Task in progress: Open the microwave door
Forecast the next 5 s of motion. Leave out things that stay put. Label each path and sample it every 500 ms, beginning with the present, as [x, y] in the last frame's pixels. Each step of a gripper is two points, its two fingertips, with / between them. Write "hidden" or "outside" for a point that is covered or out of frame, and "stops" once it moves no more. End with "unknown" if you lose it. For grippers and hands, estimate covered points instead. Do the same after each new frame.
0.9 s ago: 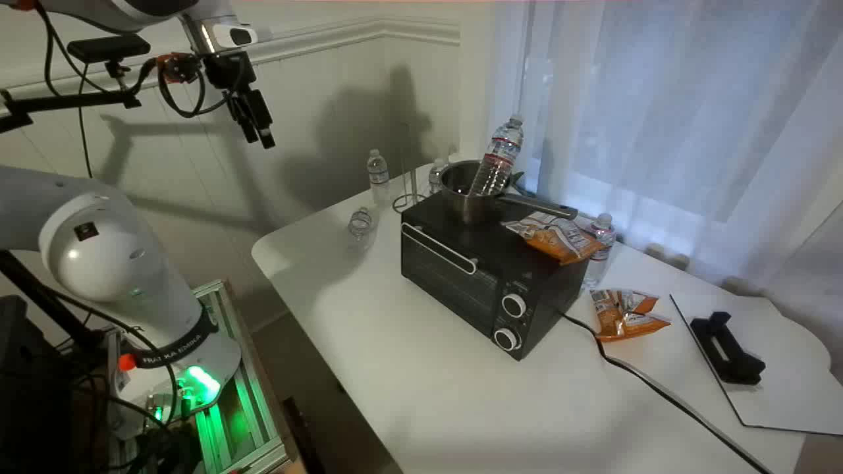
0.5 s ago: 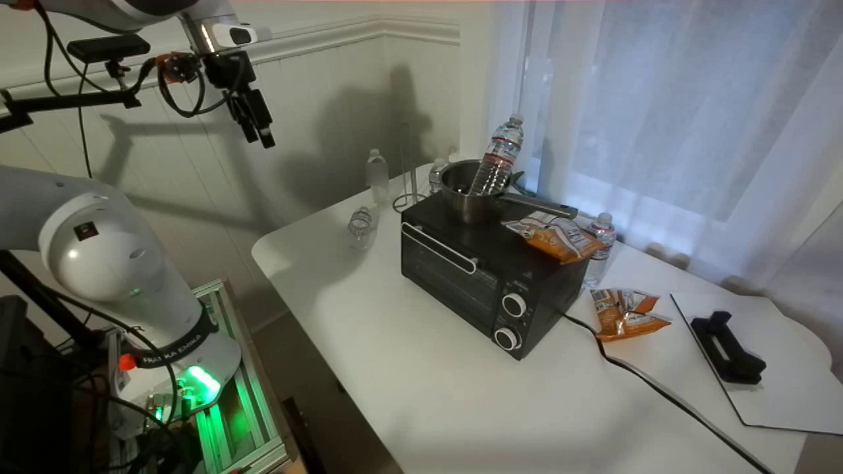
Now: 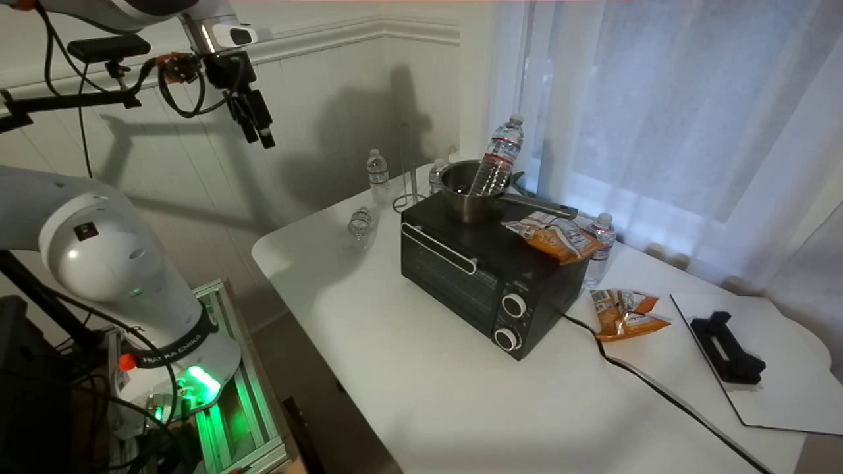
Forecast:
black-framed glass oven door: [447, 275] [447, 275] [447, 275] [447, 275] [447, 275] [447, 275] [447, 275] [446, 275] [444, 276] [436, 283] [428, 289]
gripper: [271, 146]/[256, 141] [296, 165]/[291, 154] [325, 201]/[333, 183] [353, 217]/[372, 198] [366, 221]/[388, 201] [379, 233]/[402, 210] [397, 259]/[423, 235] [410, 265]/[438, 241] [408, 272]/[436, 248] [395, 284]/[426, 262] [381, 306]/[414, 284]

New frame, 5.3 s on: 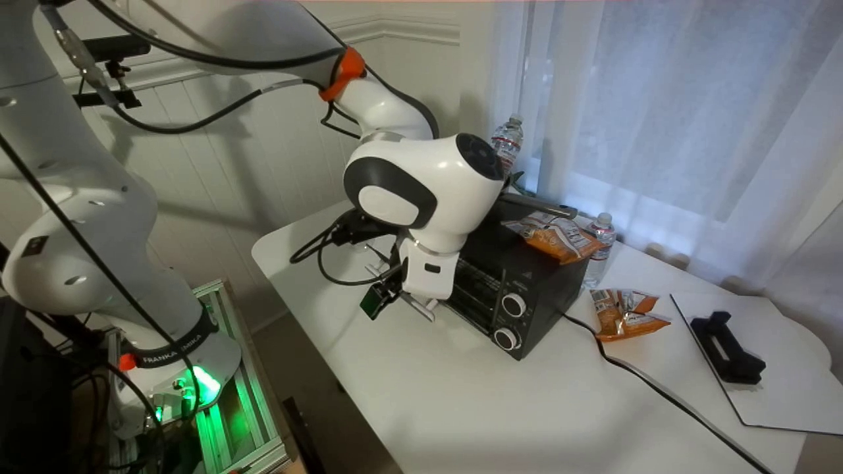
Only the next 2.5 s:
black-framed glass oven door: [423, 294] [414, 319] [415, 327] stops
gripper: [373, 316]/[406, 294] [355, 354]/[390, 329] [367, 358]/[399, 329] [388, 303]/[409, 269] [381, 251]/[389, 216] [378, 245]/[384, 209]

